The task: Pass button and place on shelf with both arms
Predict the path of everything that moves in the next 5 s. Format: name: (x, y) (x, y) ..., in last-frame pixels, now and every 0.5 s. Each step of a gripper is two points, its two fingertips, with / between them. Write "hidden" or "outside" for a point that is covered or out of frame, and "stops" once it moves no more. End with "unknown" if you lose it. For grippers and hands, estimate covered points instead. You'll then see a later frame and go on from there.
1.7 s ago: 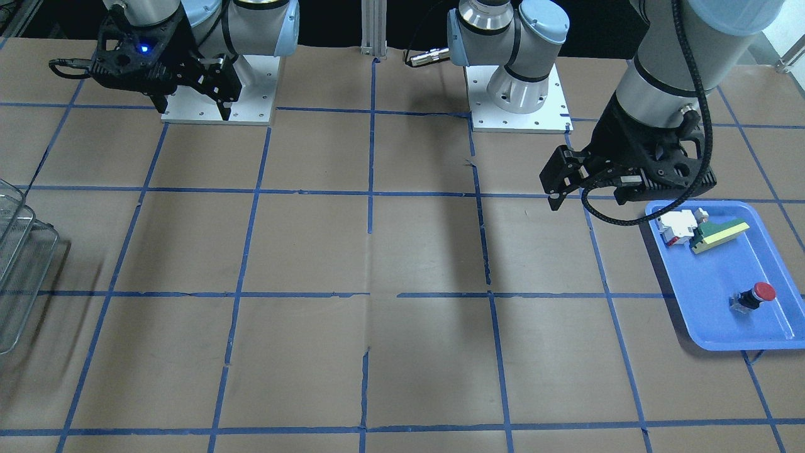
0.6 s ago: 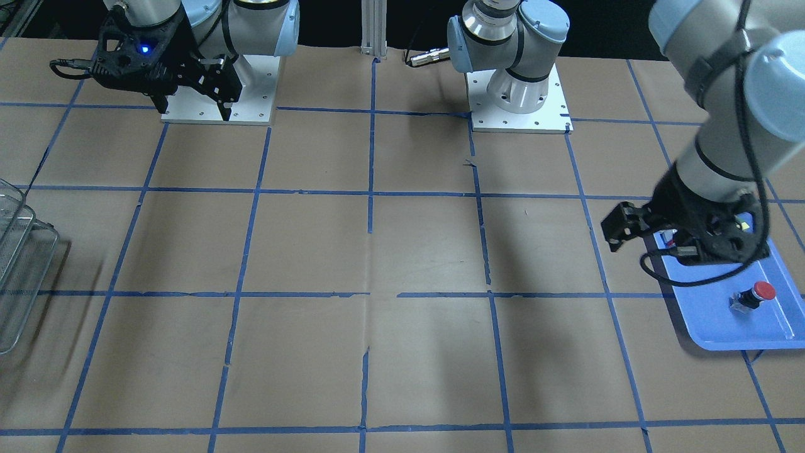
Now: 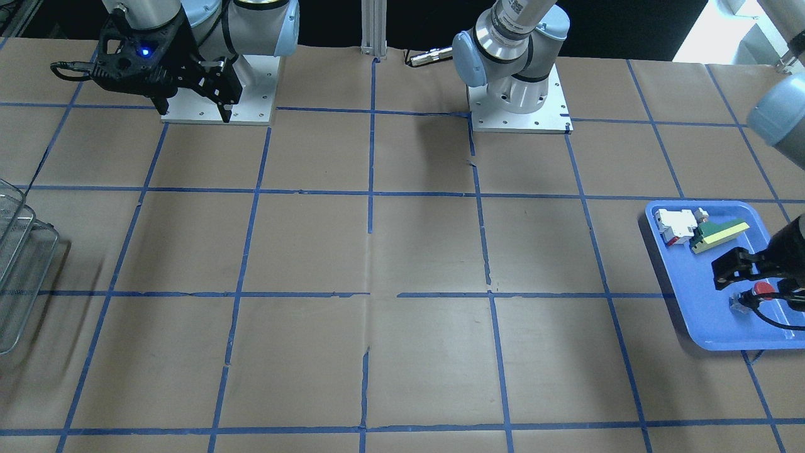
red push button: (753, 297) (753, 297) (753, 297) (745, 287) (733, 273) (716, 258) (595, 230) (491, 208) (438, 185) (400, 160) (362, 135)
robot's left gripper: (774, 288)/(716, 284) outside/(757, 291) (788, 302)/(742, 286) (774, 297)/(734, 283) (765, 292)/(745, 285) (728, 258)/(709, 250) (604, 227)/(588, 215) (498, 204)/(490, 188) (424, 170)/(418, 152) (379, 136)/(373, 115) (367, 131)/(361, 109)
robot's right gripper: (224, 119)/(167, 111) (226, 120)/(168, 112) (225, 120)/(169, 112) (226, 124)/(169, 115) (226, 124)/(169, 116) (223, 128)/(167, 118) (225, 141)/(178, 127) (251, 152)/(229, 135) (254, 175)/(260, 139) (260, 189)/(276, 141) (270, 183)/(292, 134)

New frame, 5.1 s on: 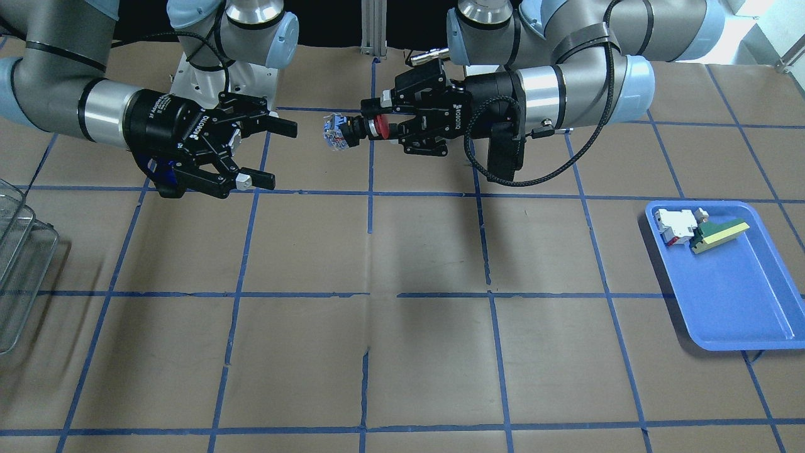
robot's right gripper: (275, 180)/(296, 132) (296, 174)/(313, 123) (316, 162)/(329, 111) (331, 156)/(340, 105) (338, 150)/(345, 99) (336, 144)/(341, 94) (334, 134)/(340, 84) (338, 129)/(343, 80) (339, 131)/(344, 83) (326, 137)/(334, 86) (325, 131)/(334, 80)

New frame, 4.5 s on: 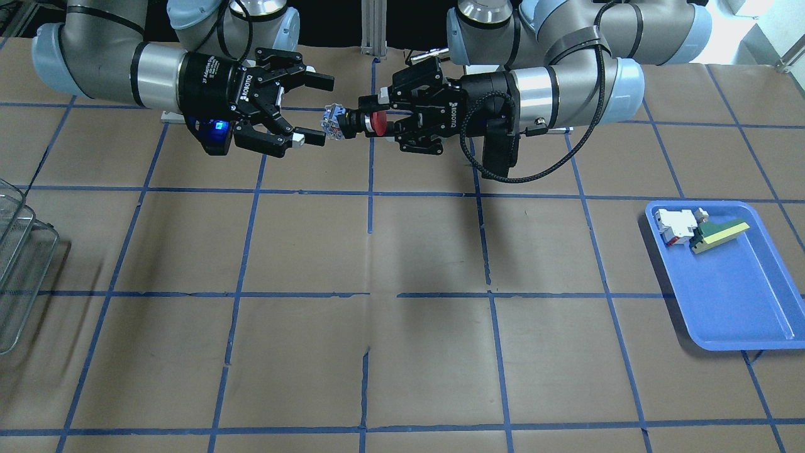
red push button: (355, 122) (356, 120) (356, 119) (357, 117) (359, 115) (360, 113) (359, 111) (348, 113) (338, 115) (310, 120) (236, 130)
robot's left gripper: (363, 129)/(358, 106) (362, 128)/(358, 105) (363, 128)/(358, 105) (362, 127)/(358, 104) (362, 127)/(358, 104) (362, 126)/(358, 104) (362, 126)/(358, 106) (362, 126)/(358, 107) (366, 129)/(360, 102) (398, 150)/(390, 103) (470, 216)/(457, 191)
robot's right gripper: (325, 137)/(333, 86) (326, 131)/(334, 79) (331, 131)/(339, 80) (343, 127)/(349, 77) (343, 128)/(349, 77) (347, 122)/(352, 83) (350, 114)/(354, 90) (350, 112)/(354, 92) (342, 114)/(346, 93) (302, 126)/(308, 106) (234, 134)/(236, 122)

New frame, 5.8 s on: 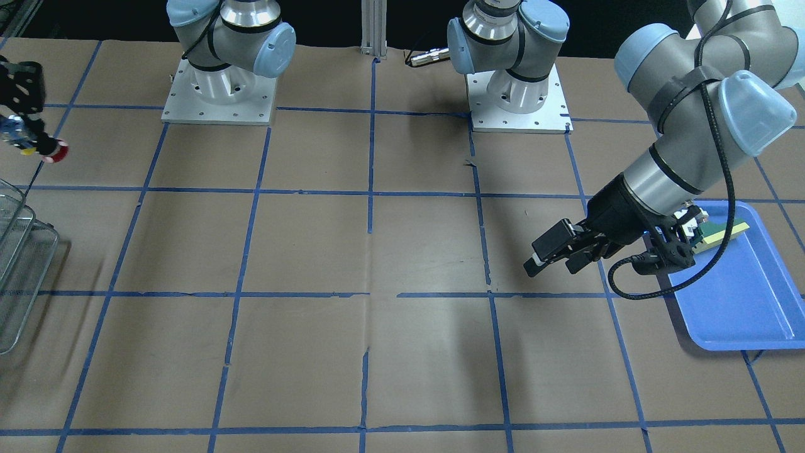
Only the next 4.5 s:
robot's left gripper: (564, 268)/(527, 270) (595, 257)/(545, 261) (616, 210)/(554, 209) (615, 190)/(554, 188) (619, 194)/(558, 193) (618, 199)/(557, 198) (621, 200)/(559, 199) (624, 199)/(562, 198) (622, 201)/(561, 201) (621, 205)/(560, 205)
robot's right gripper: (45, 130)/(17, 131) outside outside outside outside outside outside (12, 138)/outside (150, 122)/(88, 115) (240, 107)/(179, 101)

